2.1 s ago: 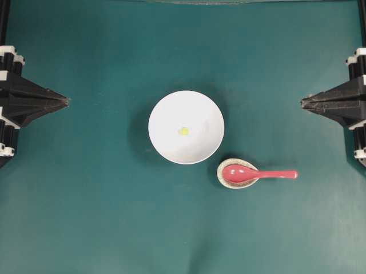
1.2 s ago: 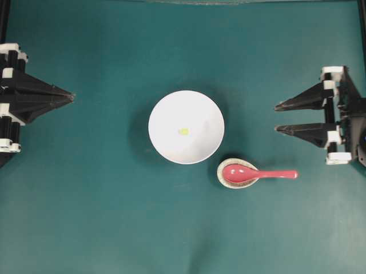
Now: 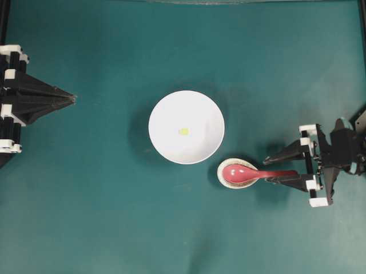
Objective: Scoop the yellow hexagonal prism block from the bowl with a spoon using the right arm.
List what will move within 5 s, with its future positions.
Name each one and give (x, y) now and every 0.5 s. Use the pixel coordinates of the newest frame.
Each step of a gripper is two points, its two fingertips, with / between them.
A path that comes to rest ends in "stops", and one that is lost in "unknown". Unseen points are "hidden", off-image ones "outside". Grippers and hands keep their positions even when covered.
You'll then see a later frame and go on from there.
robot's right gripper: (270, 186)/(266, 155) (269, 186)/(266, 155) (269, 187)/(266, 157) (265, 185)/(263, 165) (267, 186)/(264, 166) (268, 185)/(265, 165) (266, 182)/(264, 158) (265, 183)/(263, 154) (264, 186)/(263, 158) (265, 184)/(264, 157) (265, 179)/(264, 161)

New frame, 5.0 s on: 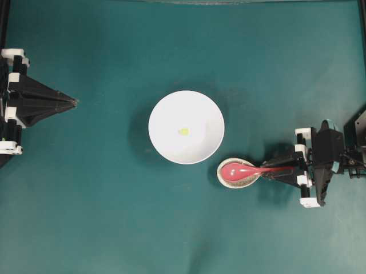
red spoon: (252, 171) (254, 174) (253, 173) (252, 173) (252, 172) (252, 172) (251, 173) (251, 173) (240, 162) (226, 147) (220, 141)
robot's right gripper: (265, 179)/(264, 161) (269, 182)/(267, 163) (270, 189)/(268, 159) (271, 186)/(268, 156) (264, 183)/(263, 153) (264, 185)/(263, 156) (264, 185)/(263, 156) (263, 182)/(262, 163) (263, 172)/(262, 152) (241, 141)/(242, 130) (244, 126)/(245, 115)

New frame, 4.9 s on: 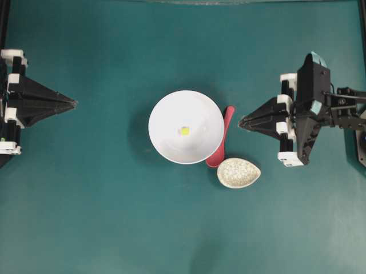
robot's left gripper: (75, 99)/(74, 104) (75, 93)/(75, 99) (76, 91)/(76, 96) (77, 90)/(77, 95) stops
robot's right gripper: (243, 128)/(243, 117) (248, 120)/(249, 106) (238, 130)/(233, 98) (234, 127)/(228, 97) (231, 126)/(225, 97) (230, 120)/(226, 103) (239, 118)/(237, 109) (244, 115)/(242, 103) (241, 119)/(233, 89) (240, 125)/(224, 99) (234, 128)/(216, 104)

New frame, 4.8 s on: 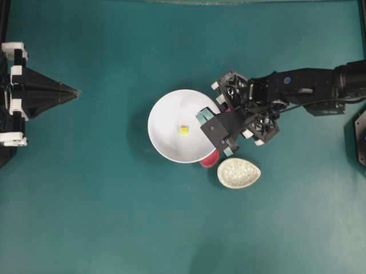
red spoon: (217, 140) (216, 140) (219, 141) (226, 142) (243, 146) (247, 157) (250, 169) (253, 176) (254, 177) (254, 173) (254, 173)
robot's right gripper: (235, 128)/(218, 104) (231, 127)/(214, 103) (233, 129)/(221, 112) (244, 129)/(236, 117) (265, 132)/(257, 118) (276, 158)/(271, 143) (279, 176)/(276, 161) (282, 177)/(279, 163) (284, 184)/(280, 160) (273, 183)/(268, 154) (266, 167)/(262, 133)

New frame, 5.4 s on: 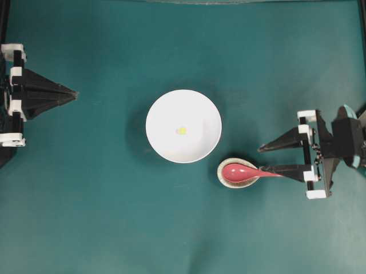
red spoon: (254, 173) (254, 173) (254, 173) (254, 173) (255, 172) (257, 170) (259, 168) (243, 152) (227, 136) (215, 123) (217, 119)
robot's left gripper: (76, 90)/(76, 95) (76, 91)/(76, 96) (76, 91)/(77, 96) (76, 91)/(77, 97) (76, 91)/(77, 96) (76, 91)/(77, 96) (76, 91)/(77, 97) (76, 91)/(77, 97) (77, 92)/(77, 97) (77, 92)/(77, 97) (77, 83)/(77, 88)
robot's right gripper: (265, 175)/(262, 142) (272, 184)/(270, 153) (273, 185)/(272, 155) (271, 187)/(270, 158) (270, 188)/(269, 159) (269, 183)/(269, 164) (276, 178)/(275, 159) (271, 162)/(270, 142) (251, 130)/(253, 111) (221, 127)/(223, 109) (222, 121)/(224, 103)

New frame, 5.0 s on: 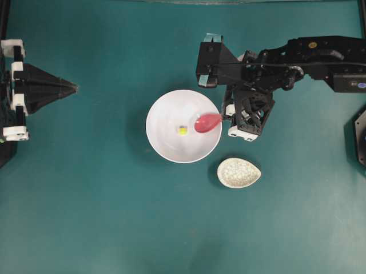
red spoon: (217, 119) (212, 120) (199, 122) (188, 121) (181, 120) (178, 118) (177, 116) (179, 111) (182, 103) (187, 102) (196, 99)
yellow hexagonal block: (182, 131) (182, 131) (172, 131) (162, 131) (155, 130) (152, 128) (151, 124) (157, 113) (162, 103) (169, 101) (177, 99)
robot's right gripper: (222, 121)/(224, 103) (216, 122)/(219, 104) (204, 126)/(206, 108) (191, 123)/(195, 105) (185, 121)/(189, 104) (182, 120)/(186, 102) (180, 117)/(184, 100) (186, 114)/(190, 96) (193, 106)/(198, 88) (204, 109)/(208, 89) (223, 107)/(226, 85)

